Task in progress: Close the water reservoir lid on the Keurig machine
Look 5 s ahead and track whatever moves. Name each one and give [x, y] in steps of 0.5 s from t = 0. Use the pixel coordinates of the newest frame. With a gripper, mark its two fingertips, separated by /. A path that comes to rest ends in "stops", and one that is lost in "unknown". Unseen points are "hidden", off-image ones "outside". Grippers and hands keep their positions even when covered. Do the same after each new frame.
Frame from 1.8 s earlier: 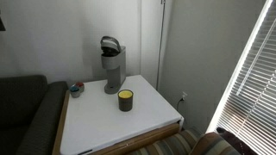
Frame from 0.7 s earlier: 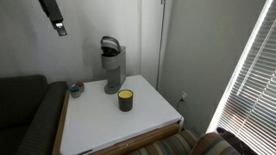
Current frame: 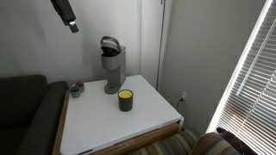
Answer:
gripper: [77, 31]/[69, 24] [101, 26]/[88, 22] [104, 30]/[90, 27] [104, 29]/[91, 26] [109, 28]/[95, 26] [111, 27]/[102, 26] [107, 33]/[106, 33] [106, 41]/[106, 41] [102, 49]/[102, 49] [98, 50]/[98, 50] [92, 37]/[92, 37]

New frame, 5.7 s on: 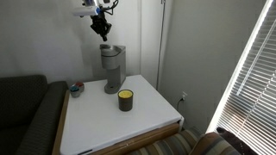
gripper: [106, 41]/[106, 41] [107, 48]/[107, 48] [110, 45]/[110, 45] [110, 40]/[110, 40] [107, 39]/[106, 39] [103, 44]/[103, 44] [102, 46]/[102, 46] [102, 49]/[102, 49] [101, 55]/[101, 55] [101, 51]/[101, 51] [101, 38]/[101, 38]

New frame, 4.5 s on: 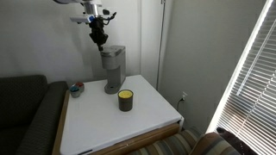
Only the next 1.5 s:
gripper: [101, 50]/[101, 50] [101, 38]/[100, 38] [103, 36]/[97, 34] [104, 34]/[93, 32]

